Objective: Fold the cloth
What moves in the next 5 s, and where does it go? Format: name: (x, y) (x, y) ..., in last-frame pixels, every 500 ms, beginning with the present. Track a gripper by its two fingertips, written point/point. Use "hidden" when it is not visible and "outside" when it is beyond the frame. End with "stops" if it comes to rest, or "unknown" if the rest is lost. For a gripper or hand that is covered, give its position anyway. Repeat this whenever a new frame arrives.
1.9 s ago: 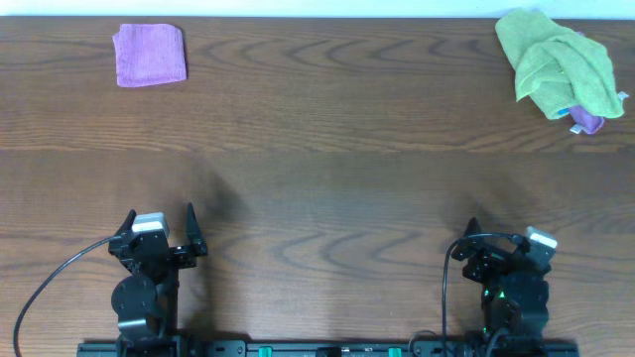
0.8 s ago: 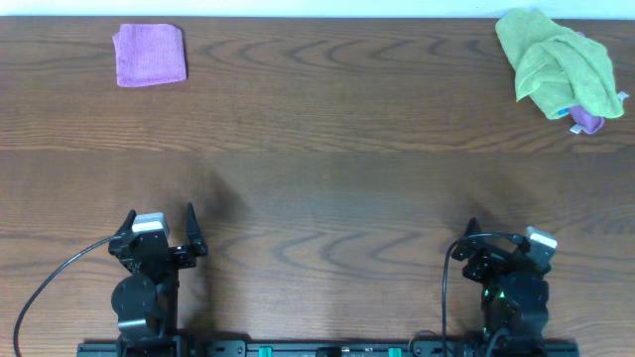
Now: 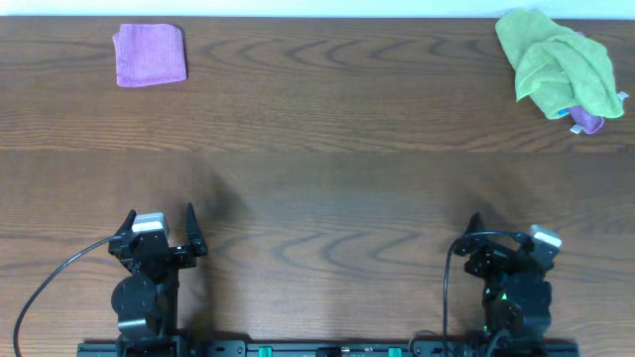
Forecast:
light green cloth: (571, 70) (571, 70) (571, 70) (571, 70) (572, 71) (573, 72) (573, 71) (573, 71) (573, 70) (586, 74) (544, 116)
robot's right gripper: (477, 213)/(525, 233) (493, 172)/(542, 189) (470, 110)/(522, 119) (521, 81)/(570, 94) (550, 69)/(598, 80) (549, 85)/(595, 93) (503, 93)/(537, 99) (509, 85)/(524, 89) (518, 83)/(518, 83) (546, 52)/(546, 52) (610, 35)/(610, 35)

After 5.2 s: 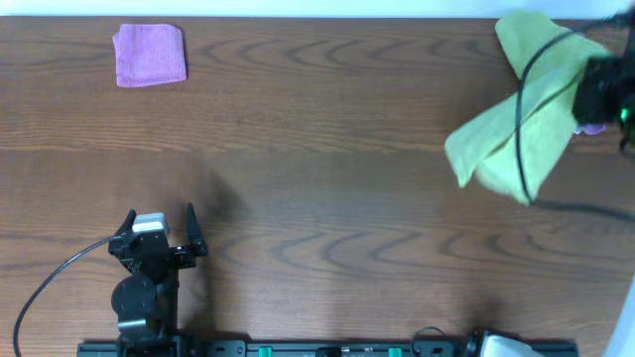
light green cloth: (521, 137) (478, 238) (438, 241) (387, 222) (337, 224) (326, 232) (348, 239) (402, 260) (360, 196) (350, 178) (350, 178)
robot's right gripper: (586, 71)/(586, 71) (513, 217)/(513, 217) (449, 192)/(449, 192) (363, 183)/(363, 183) (330, 196)/(330, 196) (336, 184)/(336, 184) (377, 224)/(377, 224) (388, 214)/(388, 214) (373, 122)/(373, 122) (399, 132)/(443, 117) (357, 178)/(390, 146)

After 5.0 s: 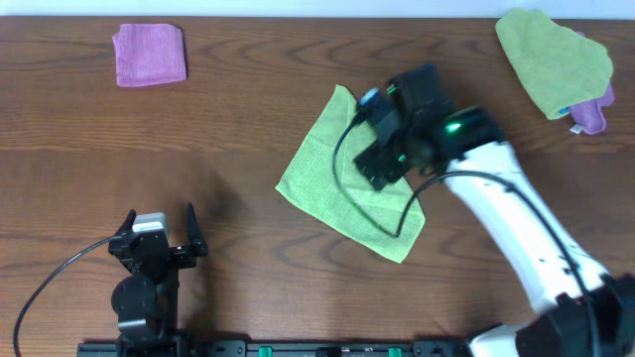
light green cloth: (350, 178) (350, 178) (351, 178) (352, 178) (354, 178) (358, 176) (363, 173) (368, 171) stops
robot's left gripper: (137, 210)/(190, 205) (137, 210)/(190, 205) (137, 210)/(190, 205) (137, 210)/(190, 205) (137, 210)/(190, 205) (137, 210)/(190, 205) (137, 210)/(190, 205) (137, 210)/(190, 205) (137, 210)/(190, 205) (137, 210)/(190, 205) (170, 205)/(217, 208)
robot's right gripper: (357, 178)/(390, 146) (344, 205)/(364, 179) (342, 208)/(358, 186) (344, 209)/(356, 193) (359, 202)/(359, 202) (382, 165)/(382, 165) (448, 140)/(455, 137) (431, 156)/(477, 140) (426, 141)/(482, 123) (435, 235)/(492, 206) (441, 256)/(498, 227)

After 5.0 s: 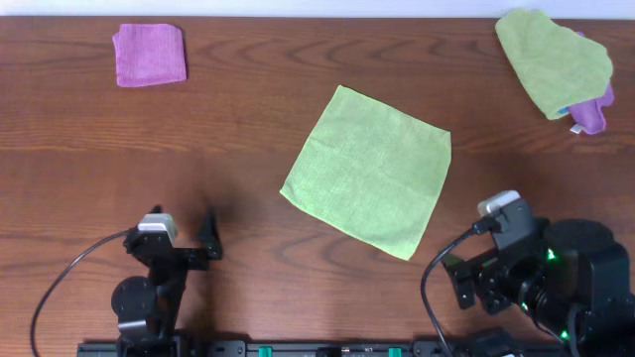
robot's left gripper: (164, 205)/(213, 207) (210, 203)/(248, 221) (234, 209)/(264, 245) (243, 221)/(243, 221) (247, 226)/(248, 226) (246, 216)/(247, 216) (303, 159)/(303, 159) (327, 96)/(328, 96) (334, 71)/(335, 72) (343, 79)/(343, 80) (345, 88)/(345, 88)
robot's right gripper: (440, 255)/(498, 226) (432, 270)/(485, 237) (416, 282)/(463, 246) (420, 266)/(466, 233) (428, 253)/(467, 230) (451, 278)/(497, 254) (474, 314)/(528, 292) (481, 305)/(539, 292) (485, 303)/(542, 297) (488, 309)/(543, 309) (488, 308)/(542, 309)

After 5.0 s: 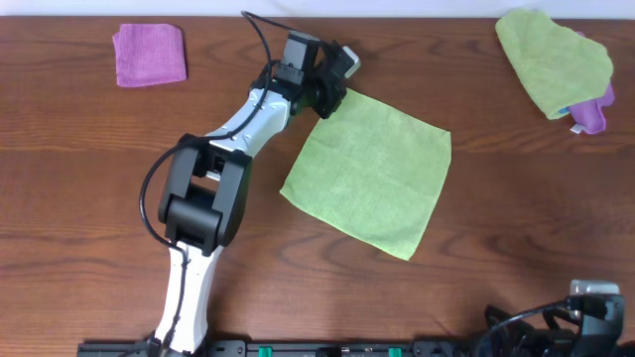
light green cloth: (368, 171) (368, 171) (368, 171) (368, 171) (367, 170) (357, 159) (347, 154) (336, 149) stops
robot's left gripper: (345, 88)/(345, 89) (345, 94)/(345, 94) (341, 92)/(342, 93) (341, 96)/(342, 97) (338, 97)/(339, 97) (314, 95)/(314, 96) (288, 95)/(288, 96) (273, 98)/(273, 98) (281, 68)/(281, 69) (262, 118)/(263, 118) (236, 198)/(243, 200)
robot's right gripper: (488, 309)/(542, 310) (489, 309)/(542, 310) (489, 309)/(542, 310) (489, 309)/(542, 310) (489, 309)/(542, 310) (498, 304)/(553, 309) (502, 302)/(559, 308) (509, 298)/(568, 306) (508, 285)/(571, 294) (438, 214)/(493, 207) (448, 192)/(498, 188)

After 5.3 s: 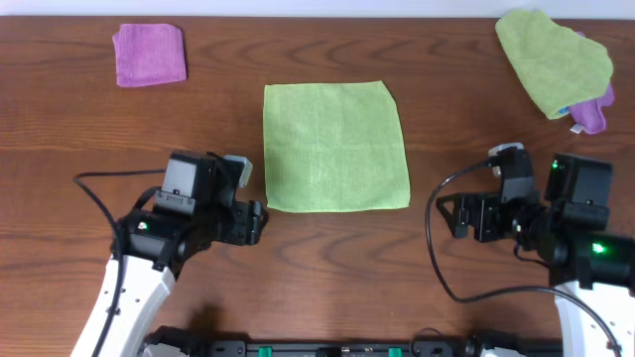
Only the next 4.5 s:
robot's left gripper: (238, 208)/(270, 215) (241, 207)/(275, 207) (261, 207)/(289, 203) (255, 199)/(285, 195) (260, 208)/(287, 202) (262, 201)/(288, 194) (268, 201)/(292, 195) (271, 201)/(292, 195) (280, 200)/(292, 195) (285, 201)/(285, 201)
robot's right gripper: (438, 203)/(482, 197) (438, 208)/(471, 211) (427, 204)/(451, 208) (421, 203)/(441, 210) (409, 195)/(423, 202) (402, 195)/(412, 200) (396, 194)/(407, 197) (396, 193)/(407, 197) (400, 195)/(406, 198) (404, 199)/(404, 199)

